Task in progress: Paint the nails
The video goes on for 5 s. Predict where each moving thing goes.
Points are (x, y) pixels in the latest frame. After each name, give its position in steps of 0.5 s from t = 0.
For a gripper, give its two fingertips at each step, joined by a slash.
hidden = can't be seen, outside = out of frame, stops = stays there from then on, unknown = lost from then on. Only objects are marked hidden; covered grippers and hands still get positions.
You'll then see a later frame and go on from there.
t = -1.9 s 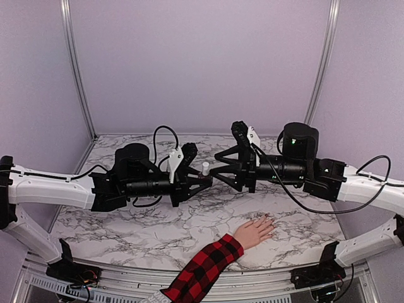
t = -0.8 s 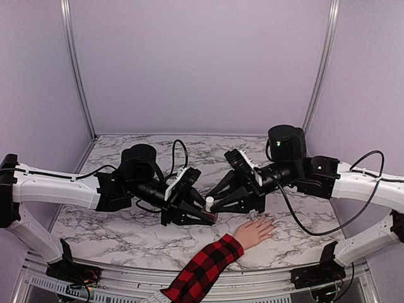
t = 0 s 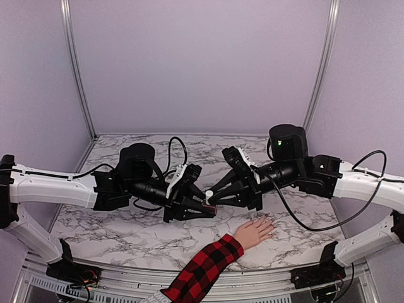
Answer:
red nail polish bottle: (210, 208) (206, 189) (203, 173) (205, 179) (209, 195) (211, 211) (210, 218) (211, 219) (211, 212) (210, 201) (208, 183)
white nail polish brush cap: (209, 197) (206, 178) (205, 164) (206, 170) (210, 185) (211, 201) (210, 206) (211, 207) (210, 200) (209, 191) (208, 173)
robot's left gripper: (215, 206)/(213, 213) (212, 188)/(213, 195) (205, 171)/(208, 176) (205, 173)/(209, 177) (214, 185)/(216, 190) (215, 215)/(213, 221) (215, 219)/(212, 226) (216, 218)/(213, 224) (216, 210)/(214, 217) (214, 199)/(214, 206) (211, 180)/(213, 186)
robot's right gripper: (209, 202)/(207, 197) (206, 183)/(206, 179) (204, 164)/(206, 161) (204, 167)/(208, 163) (212, 174)/(220, 159) (219, 202)/(215, 182) (216, 214)/(209, 198) (212, 215)/(208, 205) (209, 205)/(208, 201) (207, 195)/(206, 191) (205, 174)/(207, 170)

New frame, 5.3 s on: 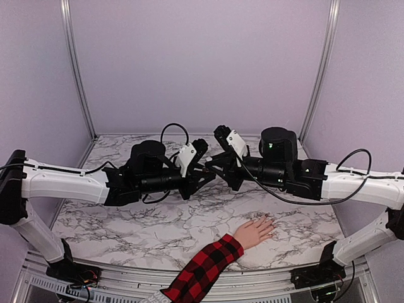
red nail polish bottle: (208, 171) (210, 173) (212, 182) (212, 207) (211, 213) (212, 213) (212, 209) (210, 195) (208, 180) (209, 173) (215, 180)
white nail polish brush cap: (209, 162) (211, 164) (213, 172) (212, 195) (210, 201) (211, 201) (211, 197) (210, 184) (208, 170) (210, 165) (214, 170)
robot's left gripper: (210, 171)/(213, 175) (208, 169)/(213, 172) (215, 180)/(217, 185) (218, 206)/(216, 213) (216, 213)/(214, 220) (217, 214)/(214, 220) (218, 211)/(216, 217) (217, 199)/(216, 205) (212, 181)/(214, 186) (211, 173)/(215, 177) (218, 180)/(220, 185)
robot's right gripper: (207, 164)/(209, 161) (208, 161)/(210, 159) (210, 168)/(219, 157) (217, 197)/(215, 181) (215, 211)/(210, 199) (213, 210)/(210, 202) (212, 206)/(210, 202) (210, 195)/(210, 191) (207, 175)/(209, 172) (208, 166)/(211, 164) (211, 166)/(219, 155)

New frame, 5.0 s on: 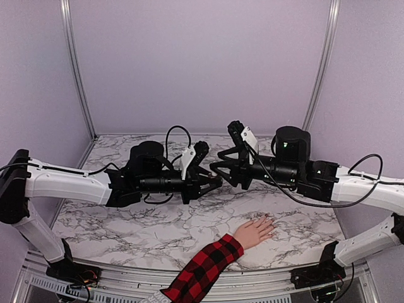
red nail polish bottle: (215, 179) (213, 199) (212, 209) (213, 212) (213, 206) (211, 198) (209, 190) (207, 175) (207, 170) (210, 178) (213, 202)
white nail polish brush cap: (215, 169) (213, 188) (212, 197) (212, 200) (211, 195) (210, 188) (208, 180) (207, 166) (207, 161) (210, 169) (213, 190)
robot's left gripper: (218, 179)/(220, 184) (219, 200)/(218, 206) (218, 210)/(216, 217) (219, 212)/(216, 219) (218, 213)/(216, 220) (217, 206)/(216, 212) (214, 191)/(215, 197) (210, 175)/(213, 180) (208, 170)/(212, 174) (214, 176)/(217, 181) (219, 201)/(218, 208)
robot's right gripper: (211, 165)/(219, 155) (214, 202)/(211, 187) (217, 209)/(211, 197) (212, 206)/(208, 198) (211, 205)/(209, 201) (210, 200)/(208, 197) (206, 184)/(207, 180) (206, 167)/(208, 164) (206, 162)/(208, 159) (211, 166)/(218, 154) (215, 199)/(211, 182)

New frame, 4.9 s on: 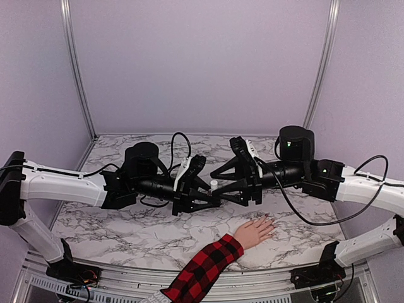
red nail polish bottle: (214, 196) (213, 205) (213, 207) (214, 206) (212, 195) (211, 182) (210, 181) (210, 183) (212, 183) (223, 176) (237, 167)
white nail polish brush cap: (214, 186) (212, 194) (212, 195) (212, 194) (210, 184) (209, 172) (209, 171) (210, 174) (212, 173) (224, 166) (240, 157)
robot's left gripper: (219, 197)/(219, 203) (219, 206)/(217, 213) (219, 209)/(216, 216) (219, 205)/(217, 211) (218, 192)/(218, 199) (214, 180)/(216, 186) (211, 175)/(214, 180) (214, 182)/(215, 188) (216, 183)/(217, 188) (212, 175)/(218, 190) (187, 158)/(203, 173)
robot's right gripper: (213, 193)/(212, 176) (215, 203)/(209, 189) (212, 202)/(210, 198) (210, 199)/(209, 195) (209, 188)/(208, 184) (208, 176)/(209, 172) (209, 170)/(212, 165) (211, 177)/(215, 165) (208, 176)/(209, 172) (211, 172)/(213, 169) (234, 159)/(237, 157)

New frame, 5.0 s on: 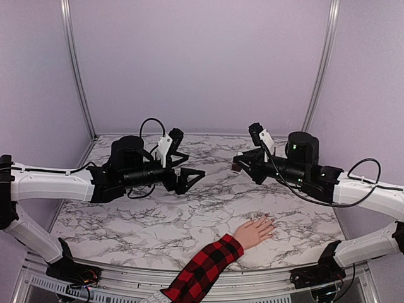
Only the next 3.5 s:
red nail polish bottle: (237, 167) (223, 184) (208, 199) (203, 202) stops
white nail polish brush cap: (240, 157) (224, 176) (208, 192) (203, 194) stops
robot's left gripper: (187, 158)/(203, 173) (163, 155)/(184, 163) (156, 156)/(176, 161) (155, 155)/(175, 160) (155, 154)/(175, 160) (154, 152)/(174, 156) (132, 146)/(153, 145) (127, 165)/(149, 163)
robot's right gripper: (234, 159)/(237, 157) (220, 175)/(222, 173) (204, 193)/(206, 191) (199, 196)/(201, 194) (196, 200)/(201, 194) (194, 186)/(206, 170) (222, 161)/(237, 149) (249, 175)/(267, 168)

